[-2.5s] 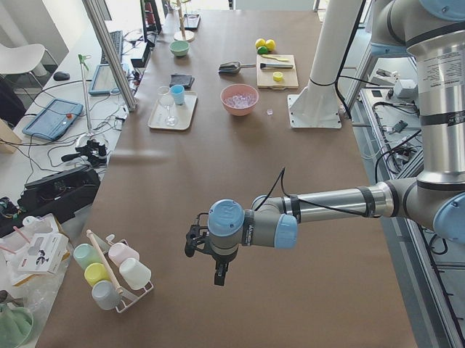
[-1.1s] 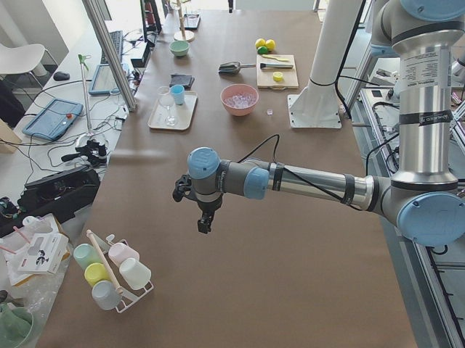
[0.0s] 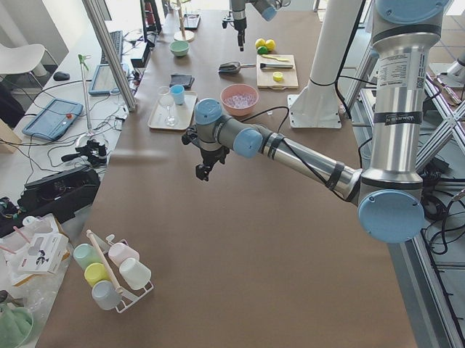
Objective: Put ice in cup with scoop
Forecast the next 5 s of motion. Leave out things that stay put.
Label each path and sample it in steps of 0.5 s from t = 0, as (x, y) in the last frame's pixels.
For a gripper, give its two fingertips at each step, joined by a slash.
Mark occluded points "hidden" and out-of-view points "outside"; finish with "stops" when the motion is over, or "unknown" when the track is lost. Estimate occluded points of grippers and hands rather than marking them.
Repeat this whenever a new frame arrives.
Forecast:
metal ice scoop: (232, 67) (232, 67) (232, 67) (232, 67) (232, 67) (229, 62) (221, 52) (214, 41) (214, 37) (215, 35) (219, 37)
robot's left gripper: (207, 178)/(222, 163) (210, 154)/(227, 144) (214, 139)/(232, 131) (215, 133)/(233, 128) (217, 129)/(235, 126) (227, 124)/(244, 122) (232, 125)/(250, 124) (233, 121)/(250, 120) (231, 117)/(249, 117) (231, 113)/(248, 115) (233, 112)/(249, 112)
robot's right gripper: (242, 52)/(243, 44) (251, 65)/(251, 56) (251, 71)/(252, 63) (251, 72)/(252, 64) (252, 71)/(252, 67) (252, 69)/(252, 67) (244, 56)/(244, 55) (235, 41)/(234, 39) (235, 36)/(234, 34) (234, 27)/(232, 25) (236, 26)/(234, 24)

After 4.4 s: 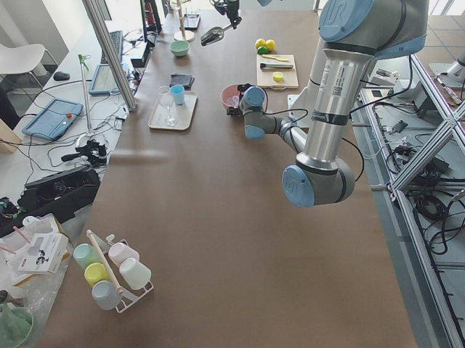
metal ice scoop: (214, 35) (218, 37) (223, 41) (230, 48) (237, 54) (240, 59) (242, 64) (244, 70) (245, 74) (245, 78) (244, 82)
robot's right gripper: (234, 29)/(232, 27) (236, 25)/(234, 23) (239, 29)/(236, 27) (245, 34)/(242, 32) (250, 35)/(247, 33) (253, 35)/(249, 34) (253, 37)/(249, 36) (253, 40)/(249, 39) (254, 44)/(251, 43) (253, 46)/(250, 46) (253, 54)/(249, 53)

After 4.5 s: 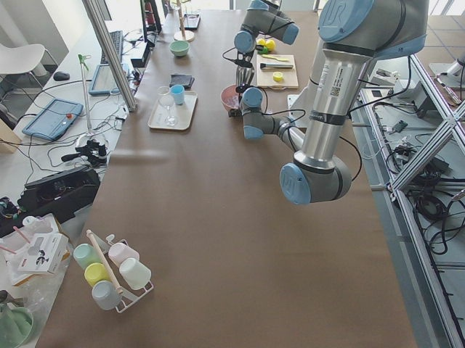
metal ice scoop: (245, 78) (244, 82) (243, 85) (242, 88) (242, 89) (243, 91) (244, 92) (244, 93) (241, 93) (238, 92) (235, 91)
robot's right gripper: (253, 46)/(250, 46) (253, 54)/(249, 53) (251, 61)/(248, 60) (250, 64)/(247, 63) (251, 68)/(247, 67) (250, 75)/(247, 74) (252, 77)/(249, 76) (253, 79)/(250, 78) (254, 79)/(250, 78) (247, 76)/(243, 75) (241, 76)/(237, 75)

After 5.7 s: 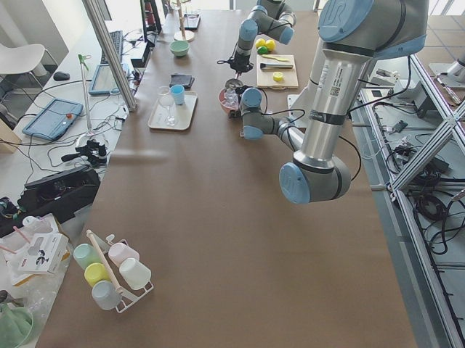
metal ice scoop: (232, 91) (229, 84) (226, 77) (215, 68) (205, 63) (196, 65) (187, 67) (184, 70) (190, 73) (192, 75) (193, 76)
clear ice cubes: (230, 96) (228, 89) (223, 82) (211, 72) (200, 66) (191, 68) (182, 69) (179, 72) (184, 76) (183, 81) (181, 85)
robot's right gripper: (239, 74)/(236, 73) (239, 71)/(236, 69) (238, 67)/(234, 66) (234, 64)/(231, 63) (227, 59)/(225, 57) (218, 57)/(217, 55) (208, 63)/(207, 61) (209, 65)/(208, 63) (216, 67)/(214, 64) stops

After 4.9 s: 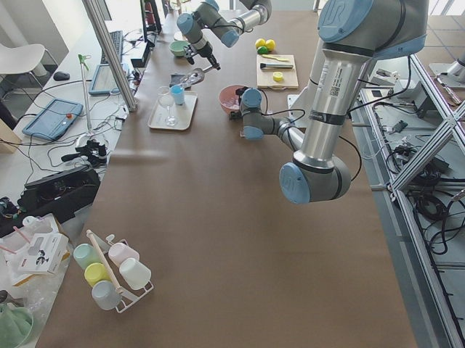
metal ice scoop: (193, 77) (193, 75) (192, 74) (191, 73) (192, 72) (194, 72) (196, 72) (198, 71) (202, 65) (211, 50) (216, 48)
robot's right gripper: (219, 69)/(217, 66) (218, 66)/(216, 64) (215, 64)/(214, 61) (215, 63)/(213, 61) (216, 62)/(215, 59) (217, 55)/(216, 53) (220, 57)/(218, 55) (220, 58)/(219, 56) (224, 53)/(222, 51) (235, 47)/(234, 45) (239, 48)/(238, 46)

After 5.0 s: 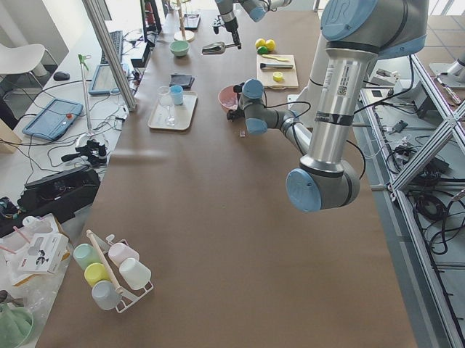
metal ice scoop: (216, 48) (223, 57) (230, 65) stops
robot's left gripper: (232, 120)/(249, 118) (227, 126)/(244, 123) (215, 148)/(232, 143) (204, 178)/(219, 168) (199, 210)/(211, 192) (200, 222)/(210, 203) (204, 232)/(213, 211) (207, 236)/(214, 213) (207, 239)/(212, 215) stops
robot's right gripper: (239, 48)/(239, 46) (247, 57)/(247, 55) (251, 66)/(251, 64) (252, 68)/(252, 66) (251, 70)/(251, 66) (249, 69)/(249, 61) (238, 58)/(238, 51) (231, 44)/(228, 37) (230, 37)/(228, 29) (229, 27)/(228, 20) (230, 19)/(229, 12)

